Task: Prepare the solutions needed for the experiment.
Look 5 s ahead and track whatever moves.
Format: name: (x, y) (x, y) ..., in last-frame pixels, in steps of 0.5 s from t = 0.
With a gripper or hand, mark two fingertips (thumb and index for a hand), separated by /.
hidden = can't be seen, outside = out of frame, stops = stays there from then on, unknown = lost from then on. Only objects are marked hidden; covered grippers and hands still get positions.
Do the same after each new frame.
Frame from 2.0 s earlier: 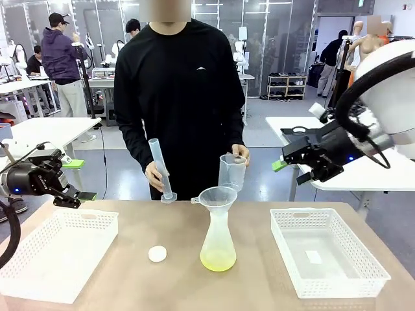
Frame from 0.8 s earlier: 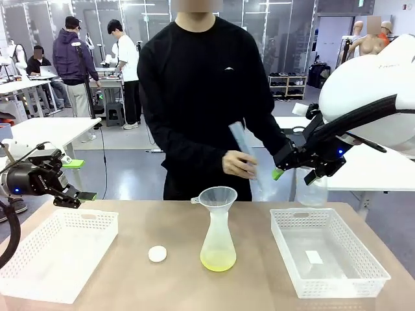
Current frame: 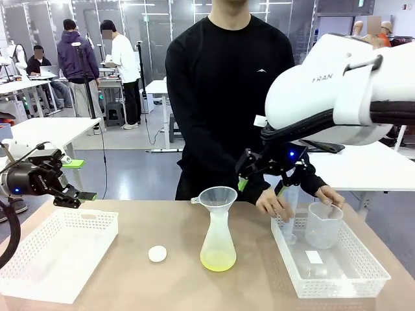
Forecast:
clear plastic funnel: (217, 203) (217, 203) (217, 203) (217, 203) (217, 203) (217, 203) (217, 203) (216, 200) (213, 194) (213, 180) (228, 174)
hand on the left: (285, 203)/(292, 215) (220, 180)/(217, 186) (152, 198)/(148, 204) (150, 202)/(145, 208) (148, 205)/(142, 211) outside outside outside outside outside outside
hand on the right: (327, 203)/(340, 207) (267, 190)/(274, 195) (239, 198)/(243, 201) (237, 197)/(240, 201) (236, 196)/(239, 201) outside outside outside outside outside outside
robot's right gripper: (274, 194)/(241, 188) (261, 197)/(228, 189) (253, 204)/(221, 195) (249, 209)/(220, 200) (243, 211)/(223, 205) (235, 210)/(229, 208) (231, 209)/(230, 208) (230, 208)/(229, 208) (225, 199)/(224, 198) (226, 187)/(225, 186) (232, 174)/(231, 173)

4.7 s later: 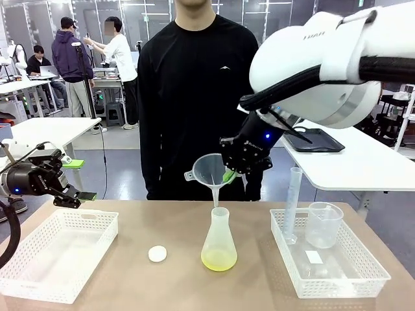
clear plastic funnel: (213, 175) (238, 174) (264, 176) (294, 188) (324, 201) (320, 232) (327, 246) (336, 250) stops
conical flask with yellow liquid: (219, 241) (219, 241) (219, 241) (219, 241) (219, 241) (219, 240) (212, 221) (208, 220) (218, 194) (218, 185) (217, 190)
white round cap: (157, 253) (157, 253) (157, 253) (157, 253) (157, 253) (157, 253) (157, 253) (157, 253) (157, 253) (157, 253) (185, 200)
hand on the left: outside outside outside outside (224, 207)/(217, 227) (219, 205)/(218, 225) (209, 188)/(206, 207) (209, 185)/(208, 199) (217, 169)/(216, 181) (187, 212)/(181, 226) (189, 193)/(186, 207)
hand on the right: outside outside outside outside (252, 198)/(257, 202) (254, 199)/(258, 203) (252, 200)/(257, 203) (244, 196)/(248, 200) (226, 169)/(232, 182) (227, 167)/(225, 179) (226, 170)/(224, 184)
robot's right gripper: (226, 180)/(225, 179) (238, 173)/(237, 172) (291, 180)/(290, 180) (337, 183)/(336, 183) (339, 209)/(338, 208) (335, 236)/(333, 235) (338, 249)/(326, 242) (343, 247)/(325, 238) (350, 249)/(320, 233) (350, 249)/(320, 233) (346, 246)/(317, 229)

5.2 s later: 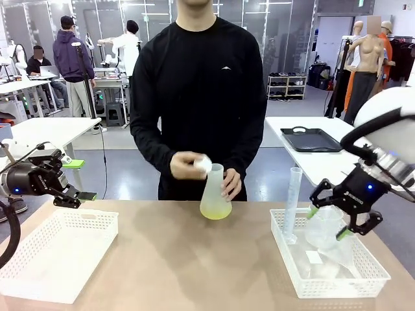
conical flask with yellow liquid: (216, 193) (210, 190) (205, 188) (199, 185) (195, 214) (188, 240) (186, 244) stops
white round cap: (203, 164) (202, 162) (201, 160) (200, 158) (194, 185) (186, 211) (185, 216) stops
hand on the left: (203, 157)/(204, 170) (201, 156)/(202, 168) (198, 155)/(200, 167) (196, 154)/(198, 165) (196, 180)/(190, 196) (193, 206)/(180, 222) (180, 185)/(178, 190) (149, 199)/(143, 205) (156, 200)/(150, 206) (175, 198)/(171, 204) (248, 181)/(245, 187)
hand on the right: (224, 173)/(222, 187) (219, 171)/(216, 183) (213, 170)/(209, 180) (207, 168)/(202, 176) (217, 179)/(216, 187) (242, 182)/(244, 189) (241, 198)/(245, 201) (233, 194)/(234, 199) (237, 188)/(238, 193) (242, 183)/(244, 188) (256, 182)/(260, 186)
robot's left gripper: (84, 166)/(96, 195) (84, 166)/(96, 195) (84, 166)/(96, 195) (84, 166)/(96, 195) (84, 166)/(96, 195) (84, 166)/(96, 195) (92, 160)/(106, 187) (115, 161)/(130, 171) (114, 164)/(129, 176) (143, 144)/(157, 145) (169, 155)/(186, 143)
robot's right gripper: (336, 238)/(309, 218) (314, 215)/(299, 185) (299, 198)/(297, 167) (290, 192)/(292, 162) stops

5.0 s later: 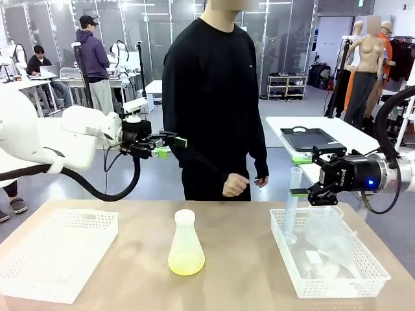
clear graduated cylinder: (292, 205) (292, 205) (292, 205) (292, 176) (285, 139) (289, 123) (295, 120) (298, 121) (297, 121) hidden hidden
clear plastic beaker: (324, 225) (324, 225) (324, 225) (318, 192) (305, 150) (305, 131) (309, 128) stops
clear plastic funnel: (337, 251) (337, 251) (337, 251) (325, 211) (310, 163) (313, 140) (316, 135) (317, 135) stops
white perforated basket: (326, 253) (326, 253) (326, 253) (316, 212) (302, 162) (305, 140) (309, 135) (310, 135) stops
hand on the left: (248, 181)/(245, 187) (288, 223)/(290, 233) (328, 265)/(335, 279) (314, 220)/(320, 230) (302, 164)/(306, 171) (309, 139)/(310, 145) (312, 134)/(313, 140) (313, 135)/(313, 142) (314, 135)/(314, 142) (319, 136)/(319, 142) (321, 136)/(323, 142)
hand on the right: (256, 182)/(260, 186) (269, 193)/(278, 196) (282, 203)/(297, 206) (295, 179)/(302, 185) (289, 141)/(294, 145) (293, 124)/(297, 127) (295, 121)/(300, 123) (295, 122)/(301, 125) (295, 122)/(300, 125) outside outside
robot's left gripper: (169, 155)/(186, 143) (167, 153)/(184, 141) (169, 156)/(184, 145) (171, 174)/(187, 161) (162, 199)/(184, 185) (164, 202)/(186, 188) (164, 205)/(186, 191) (166, 218)/(189, 204) (170, 223)/(194, 210) (175, 227)/(200, 214) (173, 237)/(201, 225)

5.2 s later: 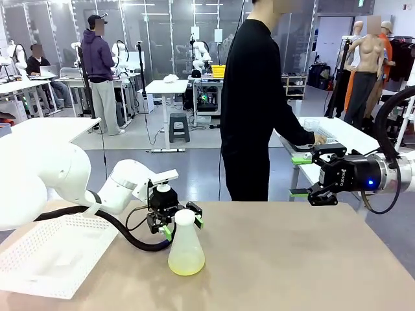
conical flask with yellow liquid: (186, 244) (186, 244) (186, 244) (186, 244) (186, 245) (185, 245) (185, 243) (187, 241) (185, 222) (171, 189) (135, 159)
white round cap: (185, 216) (185, 216) (185, 216) (185, 216) (184, 218) (185, 217) (187, 214) (188, 212) (184, 193) (166, 159) (126, 128)
white perforated basket: (57, 253) (55, 241) (54, 250) (55, 254) stops
robot's left gripper: (173, 239)/(202, 227) (174, 242)/(203, 230) (175, 240)/(204, 229) (174, 241)/(204, 230) (179, 243)/(201, 236) (189, 240)/(199, 236) (194, 236)/(201, 233) (195, 232)/(202, 230) (194, 215)/(201, 212) (178, 177)/(185, 174) (140, 142)/(147, 139)

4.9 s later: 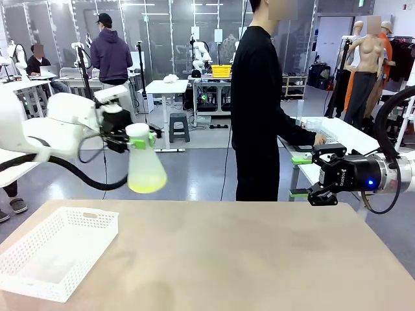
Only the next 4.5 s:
conical flask with yellow liquid: (145, 161) (95, 152) (71, 172) (60, 203) (57, 227) (57, 232) (56, 234) stops
white round cap: (137, 130) (82, 122) (58, 143) (49, 176) (45, 201) (46, 206) stops
robot's left gripper: (150, 147)/(157, 144) (96, 138)/(102, 135) (74, 159)/(79, 155) (63, 190)/(69, 185) (58, 216)/(64, 211) (57, 224)/(67, 216) (41, 230)/(65, 213) (32, 230)/(59, 211) (21, 226)/(48, 207) (21, 224)/(48, 205)

